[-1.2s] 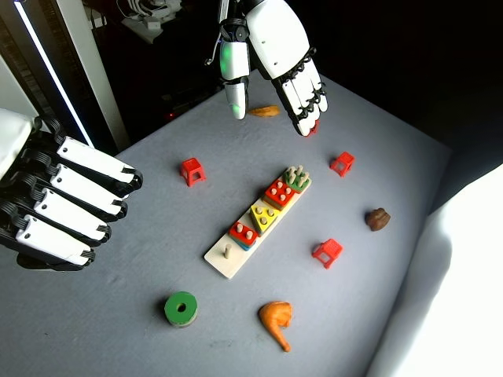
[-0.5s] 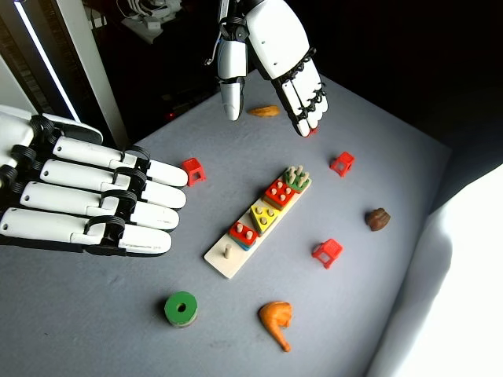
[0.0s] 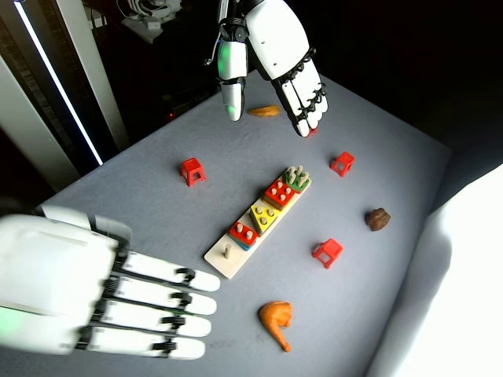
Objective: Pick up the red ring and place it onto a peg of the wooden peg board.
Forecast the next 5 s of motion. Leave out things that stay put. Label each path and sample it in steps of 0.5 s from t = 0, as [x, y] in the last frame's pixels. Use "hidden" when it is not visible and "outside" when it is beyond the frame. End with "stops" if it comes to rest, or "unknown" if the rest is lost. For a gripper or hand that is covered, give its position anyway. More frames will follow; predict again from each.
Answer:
green wooden ring: hidden [181, 309] [181, 309] [182, 306] [184, 303] [185, 298] [177, 287] [171, 279] hidden hidden hidden
left white robot hand: [128, 237] [152, 300] [161, 304] [165, 305] [168, 303] [169, 300] [162, 291] [157, 284] [155, 280] [154, 276] [159, 272]

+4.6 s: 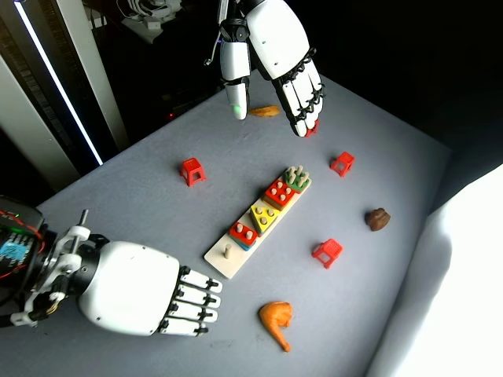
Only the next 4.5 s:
left white robot hand: [153, 275] [160, 271] [167, 267] [174, 263] [194, 253] [215, 244] [218, 244] [218, 246] [198, 242] [135, 232]

